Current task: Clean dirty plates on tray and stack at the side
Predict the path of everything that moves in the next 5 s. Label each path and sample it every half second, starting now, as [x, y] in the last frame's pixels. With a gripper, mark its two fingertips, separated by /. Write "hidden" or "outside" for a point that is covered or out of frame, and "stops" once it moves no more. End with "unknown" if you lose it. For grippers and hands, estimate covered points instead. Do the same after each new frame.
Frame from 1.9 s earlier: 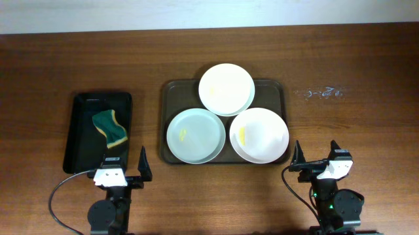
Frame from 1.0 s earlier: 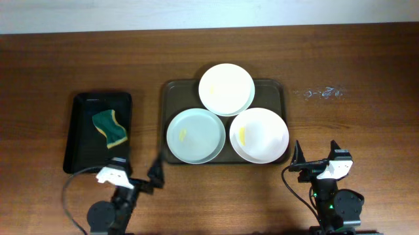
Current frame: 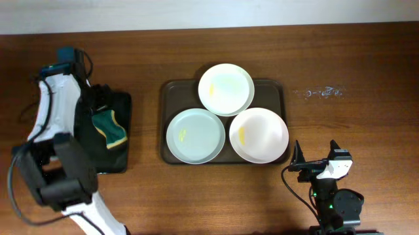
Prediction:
green and yellow sponge: [110, 129] [110, 129] [111, 132] [107, 134] [97, 118] [86, 93] [175, 121] [196, 129] stops
robot's left gripper: [81, 120]/[109, 104] [104, 121]/[105, 121] [100, 143]/[126, 127] [109, 134]/[109, 134] [95, 117]/[95, 117] [96, 127]/[97, 127] [200, 129]/[200, 129] [169, 107]/[196, 102] [131, 138]/[162, 125] [136, 134]/[166, 122] [136, 136]/[166, 123]
robot's right gripper: [297, 141]/[330, 141] [297, 141]/[330, 141] [297, 141]/[330, 141] [297, 141]/[330, 141] [297, 141]/[330, 141] [297, 141]/[330, 141] [297, 141]/[330, 141] [297, 141]/[330, 141] [293, 148]/[307, 137] [231, 116]/[242, 115] [221, 122]/[228, 121]

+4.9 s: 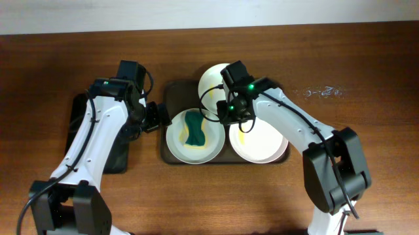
green and yellow sponge: [195, 129] [195, 129] [195, 131] [194, 132] [192, 127] [181, 132] [136, 125] [107, 118] [102, 118] [102, 118] [105, 117]
pale blue plate: [196, 136] [196, 136] [195, 136] [195, 136] [194, 135] [191, 135] [195, 124] [203, 115] [232, 111] [325, 100] [325, 101]
robot's left gripper: [136, 136]/[166, 123] [136, 136]/[165, 124] [173, 134]/[187, 131] [188, 130]/[198, 128] [170, 116]/[170, 116] [181, 133]/[181, 133] [137, 102]/[137, 102] [94, 117]/[94, 117] stops
robot's right gripper: [222, 119]/[228, 118] [217, 128]/[224, 127] [221, 129]/[222, 129] [221, 129]/[221, 129] [221, 129]/[221, 129] [219, 129]/[219, 129] [219, 121]/[219, 121] [207, 75]/[207, 75] [249, 88]/[249, 88] [346, 101]/[359, 108] [244, 82]/[260, 85]

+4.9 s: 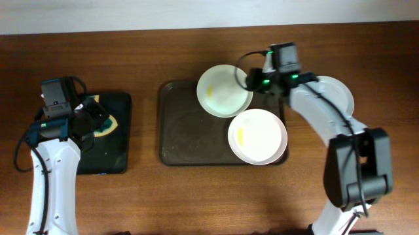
green and yellow sponge: [102, 117] [126, 111] [171, 114] [162, 112] [132, 107] [96, 114] [138, 104] [171, 104] [147, 112] [97, 117] [99, 117]
cream white plate: [225, 91] [206, 113] [193, 126] [194, 122] [194, 116] [200, 95] [203, 109] [194, 119] [190, 111] [191, 85] [254, 78]
robot's left gripper: [92, 116]/[92, 116] [93, 116]/[93, 116] [169, 110]/[169, 110] [181, 123]/[181, 123] [115, 103]/[115, 103] [80, 118]/[80, 118] [148, 96]/[148, 96] [185, 114]/[185, 114] [132, 97]/[132, 97] [87, 116]/[87, 116] [88, 116]/[88, 116]
robot's right gripper: [248, 80]/[262, 83] [244, 92]/[246, 92] [218, 120]/[218, 120] [217, 118]/[217, 118] [223, 111]/[223, 111] [199, 71]/[199, 71] [228, 102]/[228, 102] [220, 110]/[221, 110] [219, 111]/[219, 111] [199, 74]/[200, 74] [240, 93]/[240, 93]

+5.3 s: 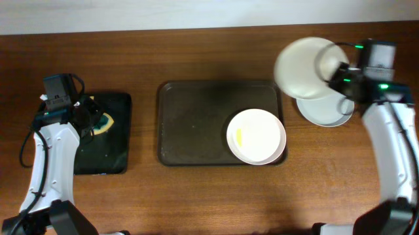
green and yellow sponge: [99, 117] [99, 116] [100, 116] [101, 116] [101, 116] [112, 115] [169, 111] [206, 123] [203, 124] [200, 122] [155, 115]
cream white plate: [311, 69] [325, 100] stops
pinkish white plate: [256, 136] [256, 136] [256, 136] [255, 136] [248, 136] [238, 135] [221, 130] [217, 129] [213, 129] [209, 130] [208, 129]
robot's left gripper: [89, 115]/[89, 115] [89, 114]/[89, 114] [91, 114]/[91, 114] [91, 114]/[91, 114] [91, 113]/[91, 113] [92, 113]/[92, 113] [164, 105]/[164, 105] [214, 122]/[214, 122] [168, 107]/[168, 107] [203, 122]/[203, 122] [126, 96]/[126, 96]
robot's right gripper: [339, 77]/[339, 77] [328, 100]/[345, 110] [282, 127]/[290, 128] [282, 136]/[291, 136] [268, 137]/[274, 137] [264, 132]/[274, 132] [244, 126]/[246, 126] [242, 123]/[243, 123] [240, 126]/[241, 126] [241, 126]/[241, 126] [249, 125]/[249, 125]

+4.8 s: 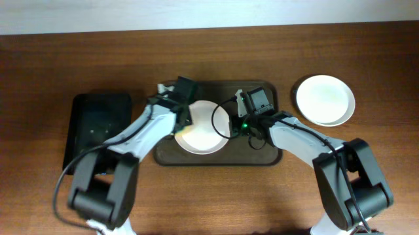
green and yellow sponge: [182, 119] [115, 109] [149, 105] [203, 124] [192, 117] [120, 112] [104, 123] [103, 131] stops
pinkish white plate: [202, 127] [218, 132] [221, 133] [220, 131] [218, 130] [205, 101] [207, 90] [213, 96] [244, 106] [311, 99] [325, 98]
robot's left gripper: [171, 118]/[171, 118] [86, 106]/[86, 106] [140, 101]/[140, 101] [213, 131]/[213, 131] [186, 120]/[186, 120] [98, 107]/[98, 107] [101, 122]/[102, 120] [89, 122]/[103, 105] [80, 117]/[101, 92] stops
robot's right gripper: [234, 125]/[234, 125] [239, 101]/[249, 97] [246, 132]/[253, 131] [244, 127]/[244, 127] [240, 127]/[240, 127] [226, 83]/[226, 82] [210, 75]/[210, 75] [218, 70]/[218, 70] [255, 72]/[255, 72] [361, 100]/[362, 100] [339, 92]/[372, 109]

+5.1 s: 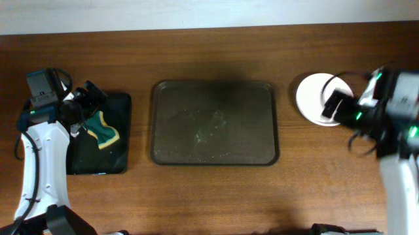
robot's left gripper: [80, 118]/[101, 92] [80, 117]/[101, 92] [80, 118]/[101, 92] [80, 117]/[101, 92] [80, 118]/[101, 92] [80, 117]/[101, 92] [79, 118]/[100, 92] [105, 132]/[142, 131] [103, 141]/[140, 143] [104, 150]/[140, 148] [104, 150]/[140, 148]
robot's right gripper: [323, 107]/[358, 121] [296, 145]/[331, 150] [281, 151]/[313, 140] [286, 144]/[321, 134] [288, 145]/[322, 139] stops

